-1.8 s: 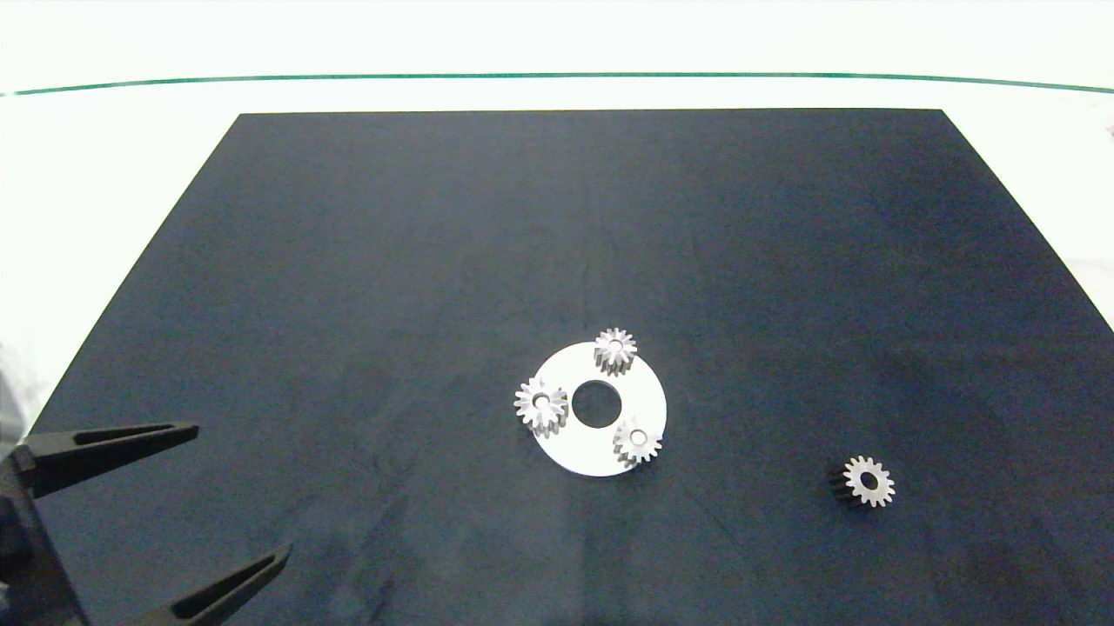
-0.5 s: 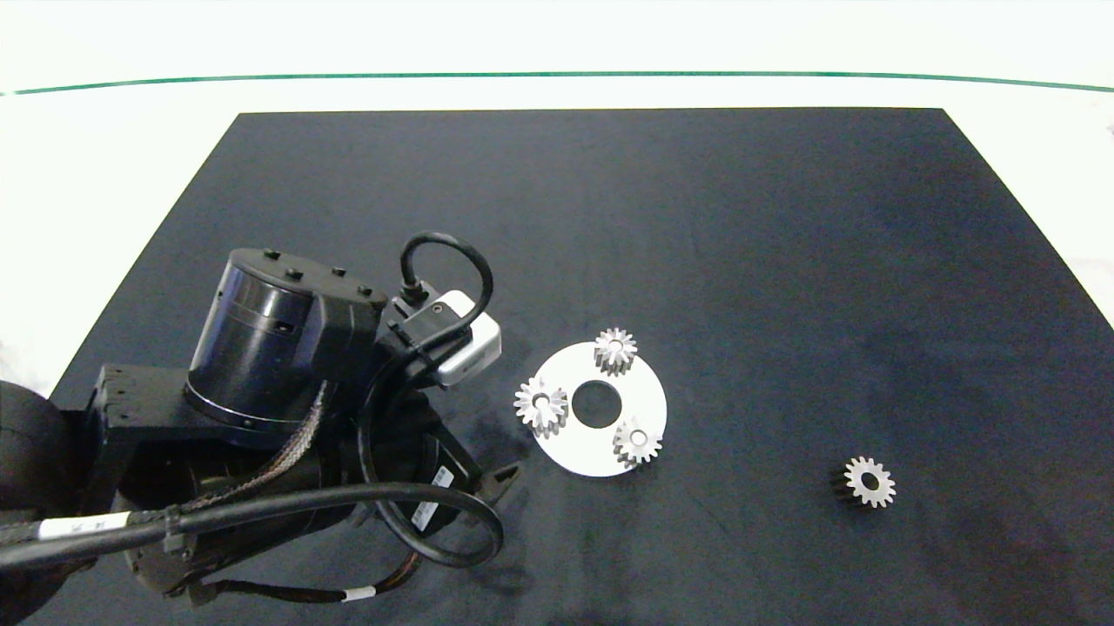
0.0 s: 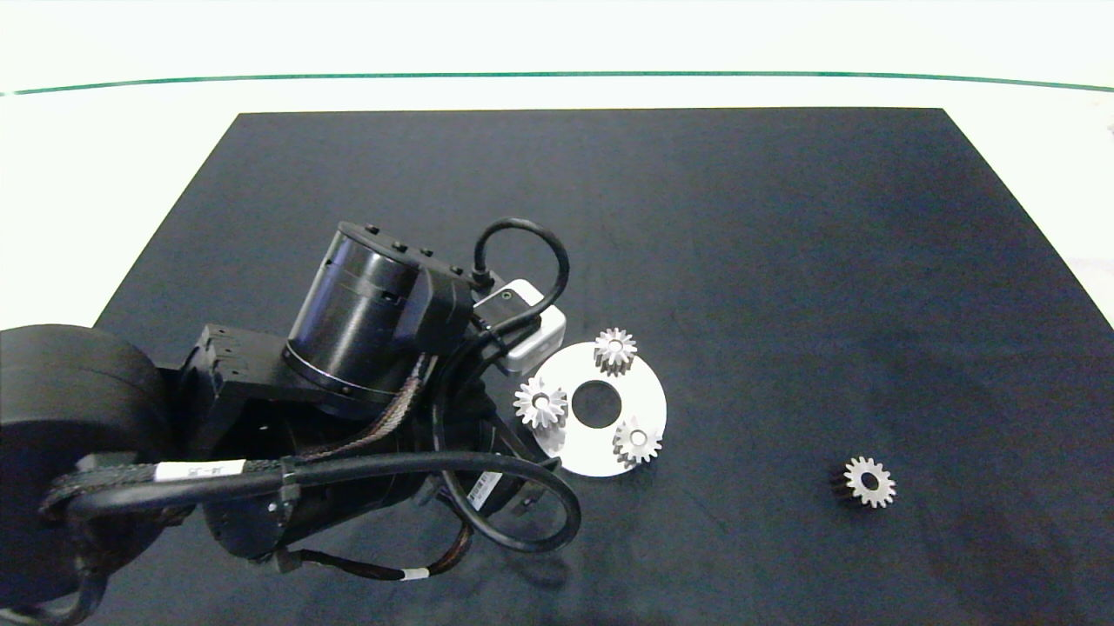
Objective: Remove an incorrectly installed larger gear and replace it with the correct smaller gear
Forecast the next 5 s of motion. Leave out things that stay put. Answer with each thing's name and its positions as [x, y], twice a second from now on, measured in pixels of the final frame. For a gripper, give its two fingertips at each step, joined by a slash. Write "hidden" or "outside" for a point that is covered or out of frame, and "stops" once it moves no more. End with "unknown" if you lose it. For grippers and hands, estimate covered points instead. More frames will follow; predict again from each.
robot's left gripper: [480, 376]/[554, 464] [510, 380]/[582, 464] [510, 376]/[579, 453] [516, 377]/[580, 447] [519, 378]/[572, 436] [519, 382]/[561, 427] [523, 388]/[556, 423] [531, 395]/[553, 418] [535, 403]/[548, 417] stops

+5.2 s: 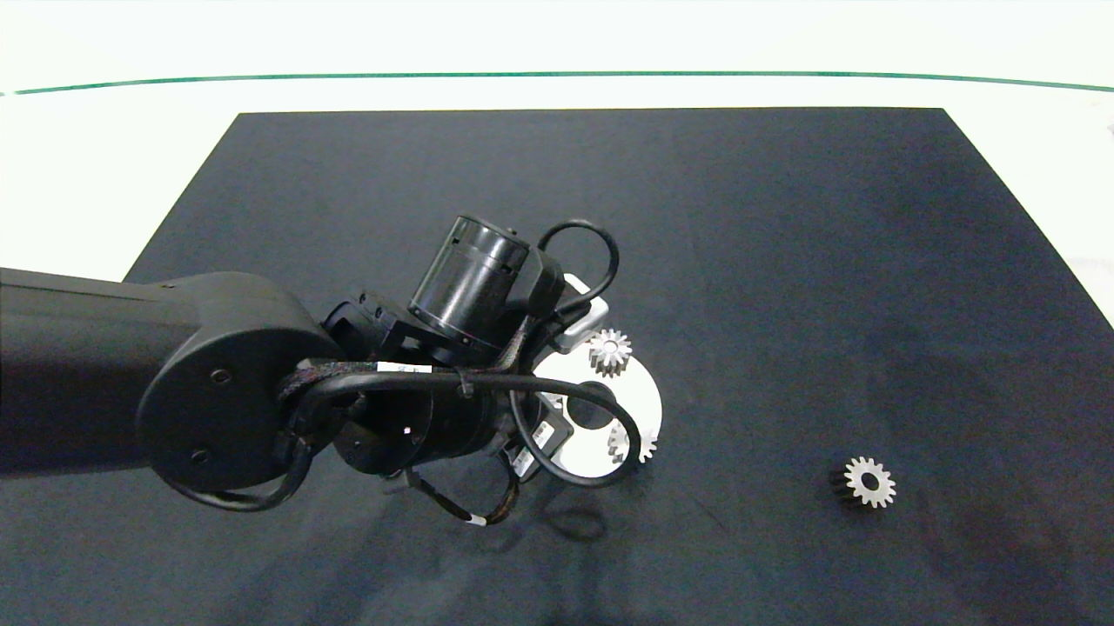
robot's left gripper: [533, 394]/[547, 410] [536, 394]/[549, 409] [531, 399]/[544, 415] [506, 365]/[578, 445] [508, 371]/[579, 448] [515, 373]/[585, 447] [516, 377]/[583, 447] [519, 382]/[575, 441] [524, 388]/[569, 435] [533, 391]/[568, 427] [537, 398]/[561, 423]

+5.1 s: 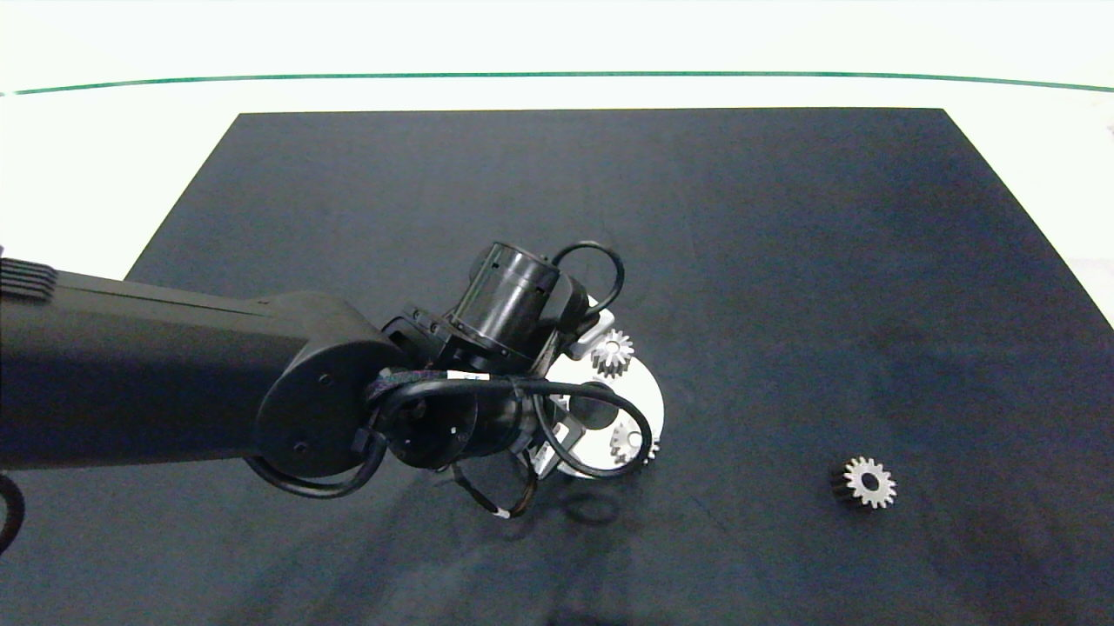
robot's left gripper: [538, 400]/[559, 422] [541, 408]/[554, 421] [541, 407]/[554, 421] [540, 401]/[553, 415] [538, 402]/[551, 416] [539, 405]/[552, 419] [541, 412]/[549, 419] [542, 410]/[542, 410] [536, 412]/[536, 412] [536, 407]/[536, 407] [527, 401]/[527, 401]

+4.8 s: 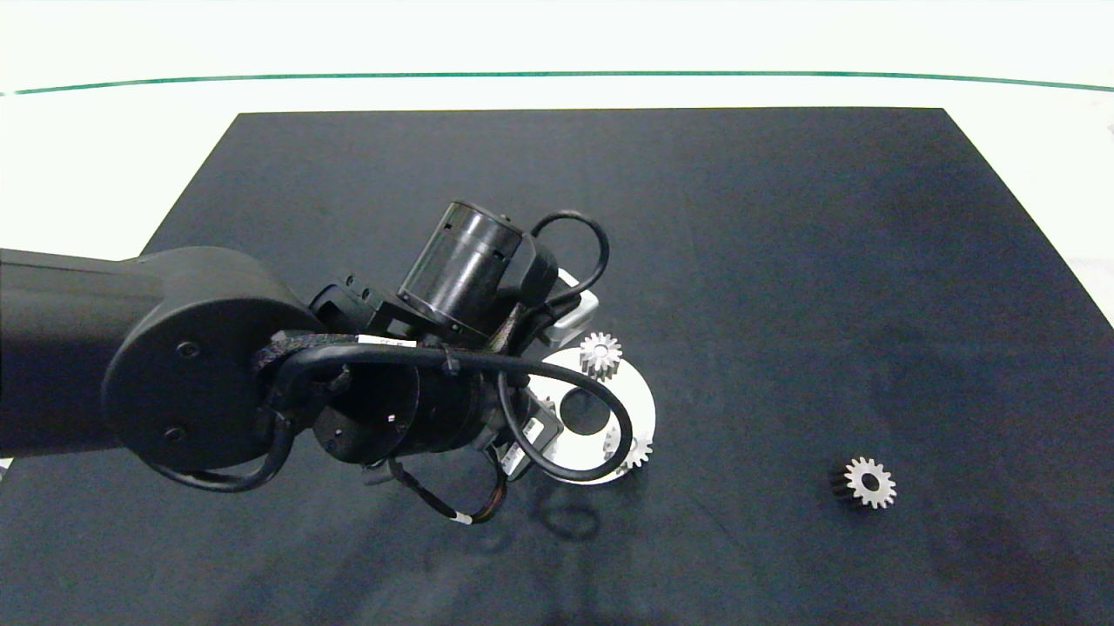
robot's left gripper: [530, 404]/[530, 404] [511, 400]/[511, 400] [484, 412]/[484, 412] [448, 384]/[536, 441] [447, 390]/[534, 450] [469, 373]/[557, 428] [473, 398]/[555, 460] [483, 388]/[562, 450] [488, 385]/[565, 446] [495, 383]/[564, 439] [498, 386]/[555, 433]

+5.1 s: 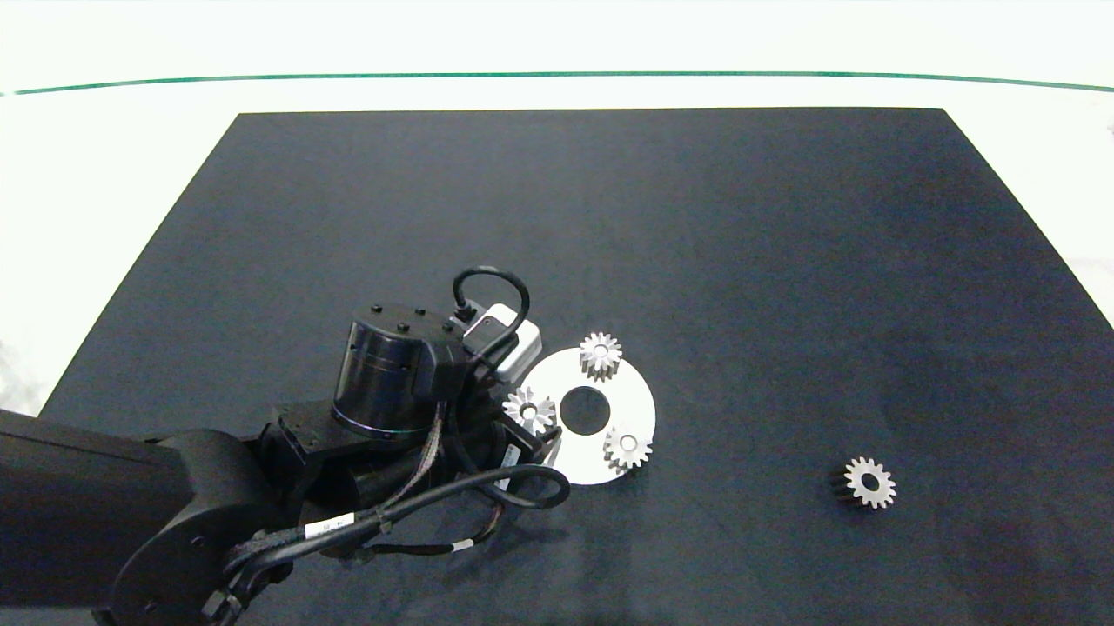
larger silver gear: [529, 414] [528, 413] [525, 410] [524, 410] [523, 408] [516, 402] [491, 397] [441, 384] [397, 376] stops
robot's left gripper: [499, 387]/[555, 432] [506, 395]/[550, 432] [512, 403]/[545, 430] [517, 410]/[538, 427] [519, 410]/[536, 424] [517, 398]/[534, 412] [490, 402]/[508, 417] [413, 376]/[431, 388] [392, 376]/[410, 387] [358, 363]/[435, 408] [346, 349]/[427, 396]

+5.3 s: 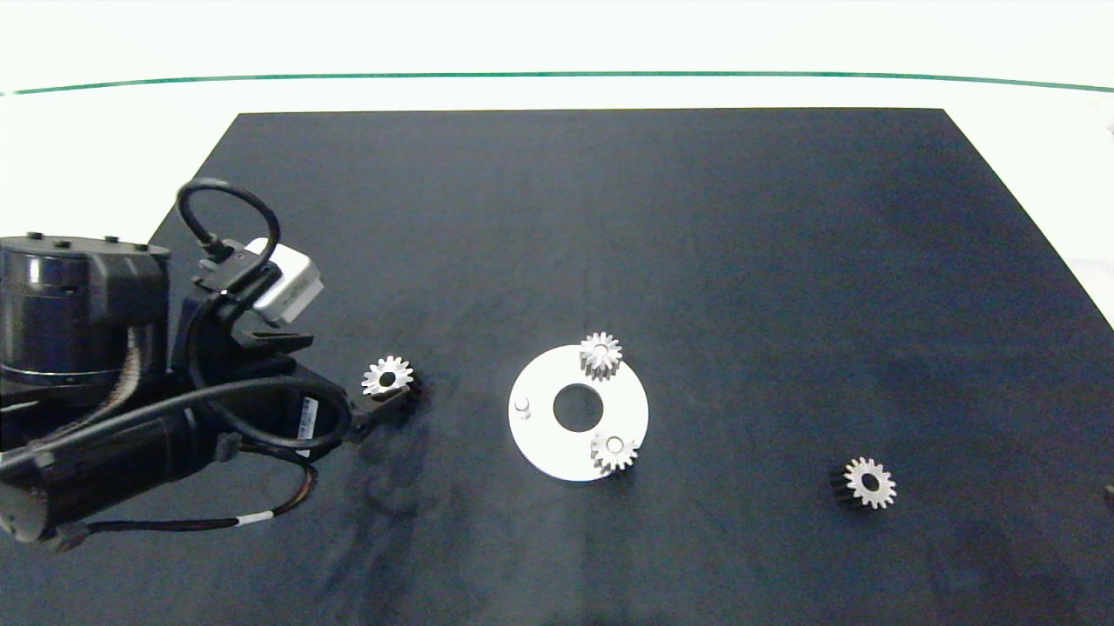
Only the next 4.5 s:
robot's left gripper: [314, 344]/[402, 393] [200, 320]/[313, 381] [81, 333]/[212, 409] [42, 343]/[177, 424] [17, 342]/[157, 426] [8, 351]/[148, 437] outside/[138, 437] outside/[136, 441] outside/[127, 445] outside/[122, 443]
robot's right gripper: outside [1029, 500]/outside [936, 502]/[1028, 449] [862, 502]/[939, 439] [829, 503]/[901, 444] [828, 498]/[887, 450] [831, 492]/[882, 457] [837, 489]/[875, 462] [842, 486]/[869, 467] [846, 481]/[861, 471]

